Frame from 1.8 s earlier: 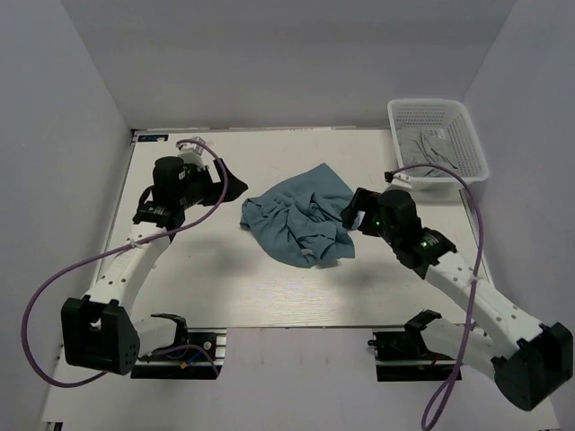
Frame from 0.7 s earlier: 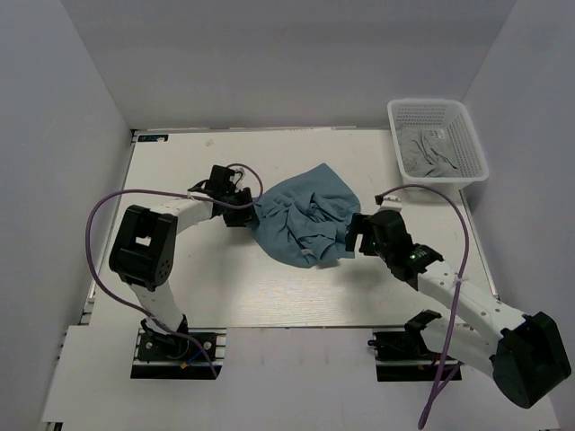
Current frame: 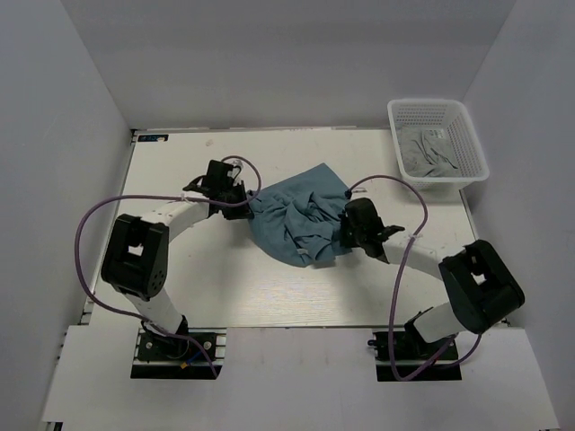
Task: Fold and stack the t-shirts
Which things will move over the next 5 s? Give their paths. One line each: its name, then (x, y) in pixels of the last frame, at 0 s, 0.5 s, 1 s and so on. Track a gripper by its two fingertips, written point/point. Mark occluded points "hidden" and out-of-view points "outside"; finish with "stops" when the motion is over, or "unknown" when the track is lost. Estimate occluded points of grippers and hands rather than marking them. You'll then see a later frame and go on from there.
teal t-shirt: (303, 215) (290, 191) (282, 181) (284, 217) (275, 224) (274, 224) (274, 224) (274, 224) (274, 223) (277, 224) (280, 198)
robot's left gripper: (252, 215)/(252, 215) (232, 144)/(232, 144) (159, 104)/(159, 104) (181, 132)/(181, 132) (196, 182)/(222, 171) (214, 213)/(241, 203) (233, 242)/(256, 235) (246, 235)/(246, 235) (250, 217)/(250, 217) (252, 193)/(252, 193) (223, 131)/(223, 131)
robot's right gripper: (341, 236)/(341, 236) (376, 173)/(376, 173) (458, 139)/(458, 139) (441, 162)/(441, 162) (392, 207)/(404, 210) (364, 220)/(391, 226) (348, 240)/(374, 244) (339, 243)/(362, 245) (347, 238)/(347, 238) (353, 209)/(353, 209) (376, 157)/(376, 157)

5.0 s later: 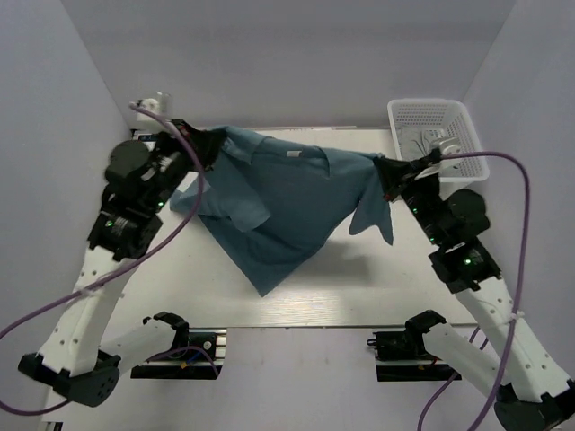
teal t-shirt: (280, 196) (293, 215) (296, 229) (288, 240) (289, 251) (289, 251) (287, 242) (279, 236) (274, 235) (278, 236) (284, 236)
robot's left gripper: (223, 130)/(223, 130) (163, 105)/(163, 105) (159, 126)/(159, 126) (252, 125)/(253, 125) (231, 158)/(256, 152) (227, 235)/(251, 223) (224, 240)/(247, 226) (225, 189)/(248, 178) (218, 185)/(242, 174) (209, 239)/(232, 224) (214, 220)/(236, 206)
robot's right gripper: (376, 157)/(376, 157) (433, 136)/(433, 136) (470, 129)/(470, 129) (354, 121)/(354, 121) (337, 148)/(363, 151) (332, 171)/(357, 172) (334, 206)/(358, 209) (325, 267)/(345, 266) (328, 250)/(353, 250) (340, 220)/(367, 224) (344, 234)/(368, 240)

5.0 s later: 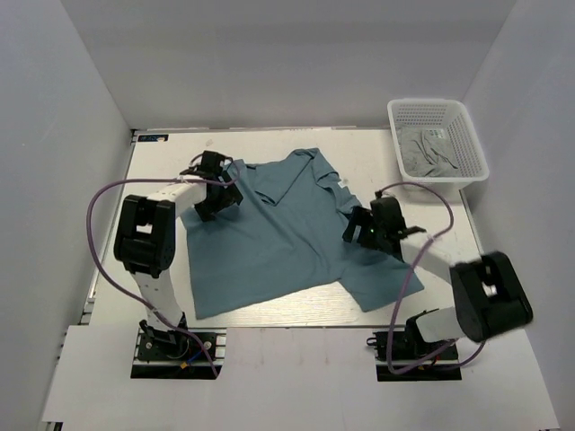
robot's left gripper: (215, 218)/(237, 204) (215, 219)/(238, 205) (219, 184)/(242, 170) (212, 202)/(234, 187) (207, 201)/(228, 186) (204, 201)/(226, 187) (204, 201)/(226, 187) (201, 199)/(223, 187) (201, 199)/(223, 187) (238, 185)/(263, 179) (264, 187)/(285, 189)
robot's right gripper: (344, 237)/(368, 243) (339, 273)/(364, 278) (323, 192)/(351, 192) (333, 196)/(359, 193) (369, 189)/(395, 189) (381, 177)/(409, 180) (349, 221)/(375, 220) (385, 232)/(413, 236) (409, 223)/(437, 232) (343, 222)/(367, 224) (342, 233)/(365, 235)

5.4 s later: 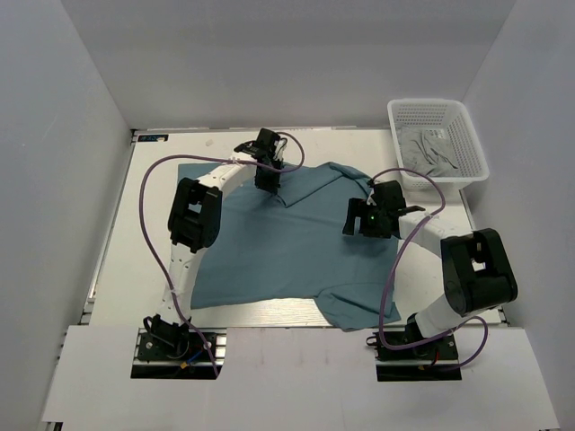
teal t-shirt: (287, 240) (288, 239) (288, 239) (288, 239) (289, 236) (289, 233) (289, 233) (289, 229) (289, 219) (287, 208) (287, 208)
robot's left gripper: (276, 192)/(276, 192) (272, 185)/(285, 186) (276, 190)/(292, 191) (287, 193)/(287, 193) (306, 123)/(307, 123) (287, 125)/(311, 130) (205, 196)/(233, 188) (196, 201)/(220, 192) (203, 170)/(225, 160) (190, 182)/(214, 171) (163, 260)/(181, 236)
robot's right gripper: (344, 231)/(369, 233) (345, 228)/(370, 231) (347, 228)/(372, 230) (347, 227)/(371, 229) (347, 227)/(372, 230) (349, 230)/(374, 233) (348, 200)/(373, 202) (348, 195)/(373, 198) (349, 187)/(373, 190) (355, 182)/(382, 183) (362, 234)/(390, 239)

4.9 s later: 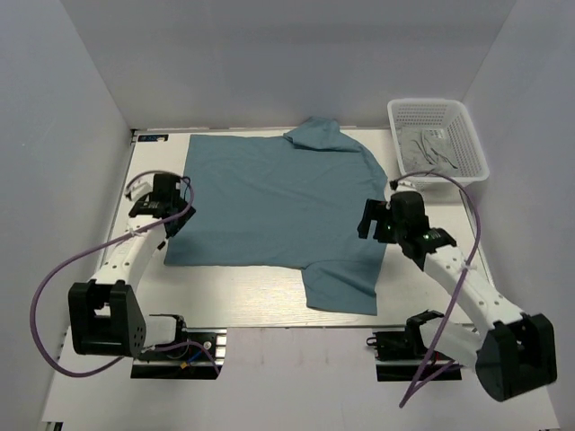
teal t-shirt: (287, 208) (287, 208) (287, 208) (287, 208) (287, 208) (287, 209) (287, 214) (286, 209) (285, 198) (285, 189) (285, 186)
robot's left gripper: (163, 239)/(184, 217) (164, 266)/(178, 240) (172, 252)/(172, 252) (175, 253)/(175, 253) (178, 254)/(178, 254) (176, 253)/(176, 253) (175, 267)/(175, 267) (176, 258)/(176, 258) (176, 231)/(176, 231) (179, 216)/(179, 216) (174, 210)/(183, 189)
robot's right gripper: (359, 226)/(387, 230) (362, 237)/(389, 241) (364, 259)/(390, 265) (357, 282)/(383, 290) (350, 301)/(377, 308) (355, 308)/(355, 308) (349, 318)/(349, 318) (345, 276)/(345, 276) (354, 224)/(354, 224) (355, 187)/(355, 187) (348, 165)/(354, 166)

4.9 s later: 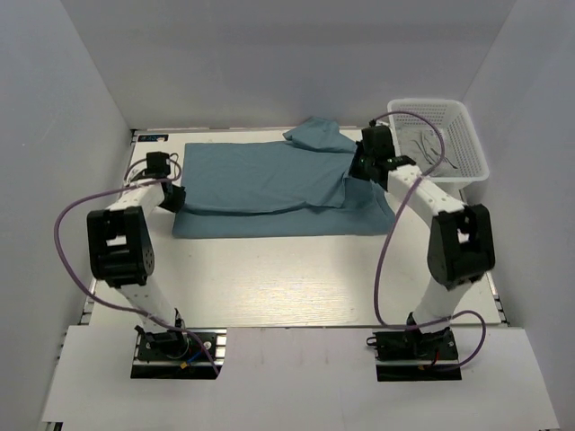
robot's left gripper: (179, 207)/(181, 201) (171, 193)/(183, 169) (204, 210)/(218, 189) (203, 210)/(218, 189) stops
robot's right gripper: (352, 170)/(353, 171) (338, 163)/(361, 169) (327, 195)/(349, 198) (321, 196)/(340, 199) (303, 168)/(320, 168) (323, 168)/(345, 169) (318, 208)/(339, 197) (319, 200)/(340, 189) (317, 188)/(333, 182) (324, 180)/(324, 180) (317, 171)/(317, 171)

